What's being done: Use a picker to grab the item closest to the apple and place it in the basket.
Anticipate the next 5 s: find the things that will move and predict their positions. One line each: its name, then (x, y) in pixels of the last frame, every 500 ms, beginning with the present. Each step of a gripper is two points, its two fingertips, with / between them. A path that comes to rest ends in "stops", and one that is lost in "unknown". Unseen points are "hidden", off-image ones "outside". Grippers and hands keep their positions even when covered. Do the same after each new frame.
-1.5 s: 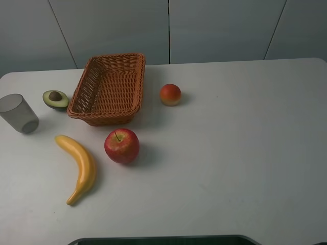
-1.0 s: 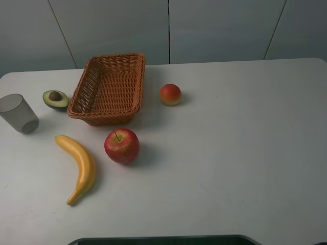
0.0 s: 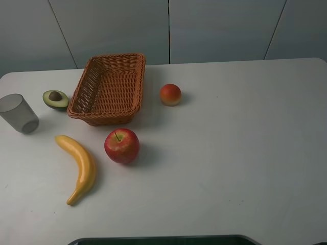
yellow banana: (83, 167) (83, 167) (83, 167) (83, 167) (83, 167) (83, 167) (81, 168) (76, 169) (72, 170) (68, 170) (50, 161)
black two-finger gripper: outside outside outside (43, 155)/(79, 141) (55, 160)/(89, 144) (62, 167)/(94, 151) (63, 172)/(93, 157) (65, 169)/(88, 160) (67, 168)/(85, 161) (63, 168)/(82, 163) (45, 161)/(69, 158)

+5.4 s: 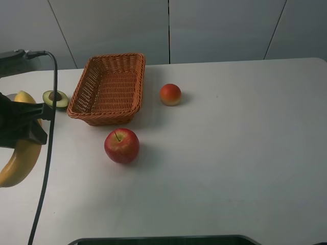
yellow banana: (24, 142) (22, 83) (72, 45) (88, 45) (99, 55) (109, 66) (120, 76) (126, 82) stops
black two-finger gripper: (17, 146)/(45, 142) (18, 94)/(43, 89) (68, 62)/(88, 57) (85, 58)/(102, 53) (97, 62)/(112, 58) (81, 58)/(99, 53) (56, 51)/(79, 44) (40, 46)/(66, 38) outside outside outside

